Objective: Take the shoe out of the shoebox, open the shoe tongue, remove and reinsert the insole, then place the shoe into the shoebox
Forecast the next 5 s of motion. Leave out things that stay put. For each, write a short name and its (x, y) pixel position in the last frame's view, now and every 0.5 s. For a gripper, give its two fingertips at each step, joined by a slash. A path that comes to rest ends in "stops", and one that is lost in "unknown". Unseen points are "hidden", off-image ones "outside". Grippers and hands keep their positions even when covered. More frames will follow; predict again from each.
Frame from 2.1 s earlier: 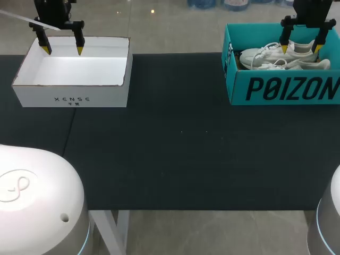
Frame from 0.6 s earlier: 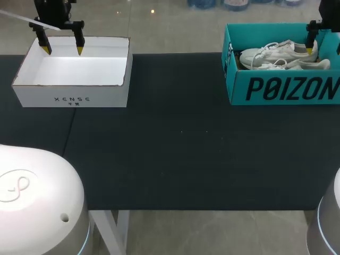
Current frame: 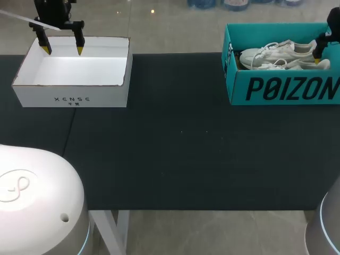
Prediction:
white sneaker: (290, 72) (290, 72) (290, 72) (290, 72) (291, 71) (292, 70) (294, 69) (295, 65) (297, 60) (299, 49) (296, 24)
right gripper: (317, 65)/(339, 64) (314, 65)/(339, 66) (312, 70)/(337, 71) (317, 72)/(332, 73) (322, 69)/(332, 69) (326, 63)/(333, 63) (330, 58)/(334, 58) (330, 50)/(334, 51) (330, 40)/(335, 41) (332, 22)/(336, 22) (337, 0)/(339, 0)

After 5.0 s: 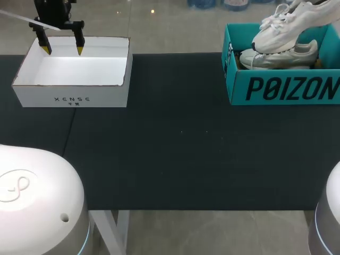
white sneaker: (296, 24) (290, 29) (257, 78) (219, 122) (204, 130) (197, 133) (195, 139) (196, 143) stops
right gripper: (337, 0)/(339, 0) (331, 0)/(336, 0) (301, 46)/(305, 48) (259, 96)/(263, 98) (239, 110)/(243, 112) (233, 117)/(236, 119) (233, 129)/(237, 131) (235, 137)/(242, 141) (234, 128)/(255, 138) (245, 117)/(274, 127) (254, 115)/(281, 117)

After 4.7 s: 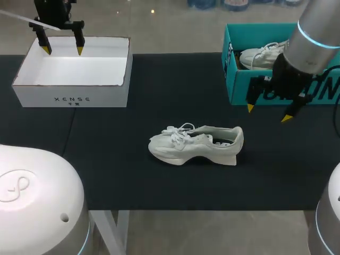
right gripper: (250, 113)/(281, 122) (256, 117)/(282, 114) (268, 124)/(285, 108) (278, 131)/(281, 107) (288, 137)/(276, 109) (285, 144)/(273, 116) (278, 150)/(270, 123) (271, 155)/(265, 129) (262, 157)/(258, 132) (251, 157)/(249, 132) (240, 158)/(239, 132)

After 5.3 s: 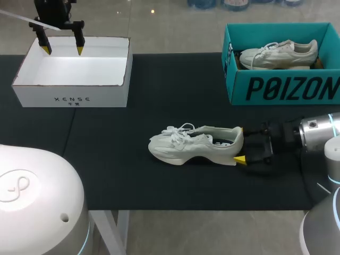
left gripper: (49, 54)/(80, 55) (49, 54)/(80, 55) (49, 54)/(80, 55) (49, 54)/(80, 55) (58, 54)/(88, 54) (91, 71)/(122, 71) (135, 96)/(168, 96) (139, 96)/(171, 97) (150, 104)/(181, 107) (166, 117)/(196, 124) (182, 130)/(210, 140)
right gripper: (233, 158)/(234, 133) (228, 159)/(229, 134) (228, 160)/(229, 138) stops

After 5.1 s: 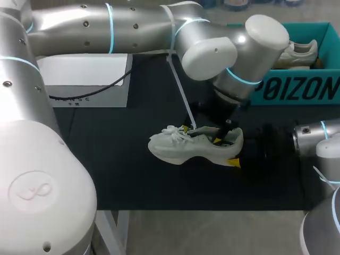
left gripper: (185, 133)/(213, 143) (184, 136)/(209, 146) (185, 137)/(199, 142) (187, 136)/(190, 137) (181, 133)/(187, 135) (185, 130)/(201, 137) (189, 127)/(215, 139) (191, 132)/(217, 144) (190, 135)/(214, 146) (189, 137)/(209, 148) (188, 138)/(202, 146)

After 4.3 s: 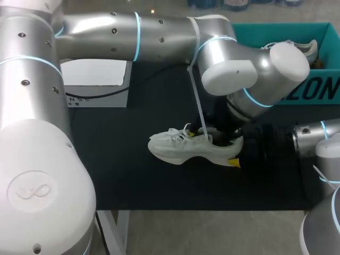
left gripper: (189, 137)/(211, 148) (188, 138)/(205, 147) (187, 138)/(199, 145) (184, 138)/(195, 143) (179, 137)/(192, 141) (175, 137)/(190, 139) (180, 132)/(198, 134) (188, 131)/(193, 132) (181, 134)/(185, 134) (176, 135)/(180, 135) (175, 130)/(183, 132)

